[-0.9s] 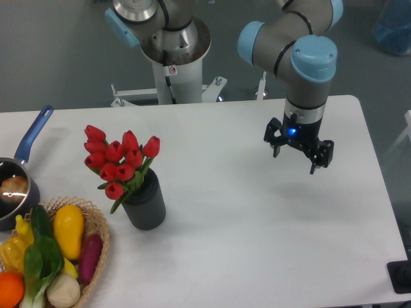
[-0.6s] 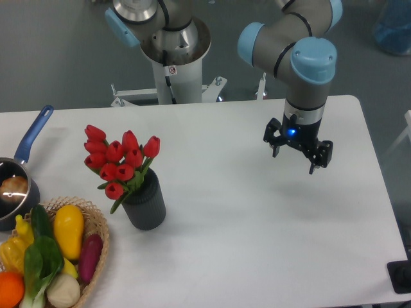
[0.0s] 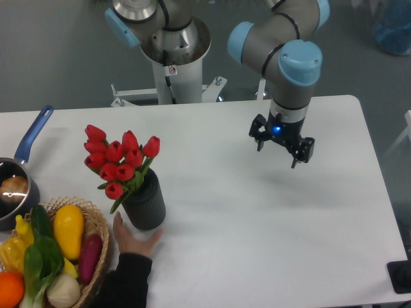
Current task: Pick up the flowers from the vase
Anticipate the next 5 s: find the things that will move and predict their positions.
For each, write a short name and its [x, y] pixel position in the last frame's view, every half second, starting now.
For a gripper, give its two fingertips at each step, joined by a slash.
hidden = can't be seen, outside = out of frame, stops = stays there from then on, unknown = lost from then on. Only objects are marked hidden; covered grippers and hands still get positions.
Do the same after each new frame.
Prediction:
red tulip bouquet: [122, 167] [136, 182] [134, 184] [132, 183] [130, 183] [128, 182] [126, 171] [124, 157] [123, 138] [129, 119] [169, 119]
dark ribbed vase: [144, 201] [148, 216] [148, 219] [148, 218] [148, 218] [148, 218] [144, 210] [142, 209] [139, 209] [138, 206] [138, 206]
gripper: [294, 162]/[262, 147] [270, 165]/[241, 148] [247, 168]/[217, 149] [197, 187]/[169, 160] [158, 195]/[135, 164] [144, 185]/[144, 185] [141, 182]/[141, 182] [138, 167]/[138, 167] [139, 154]/[139, 154] [142, 131]/[142, 131] [161, 122]/[161, 122]

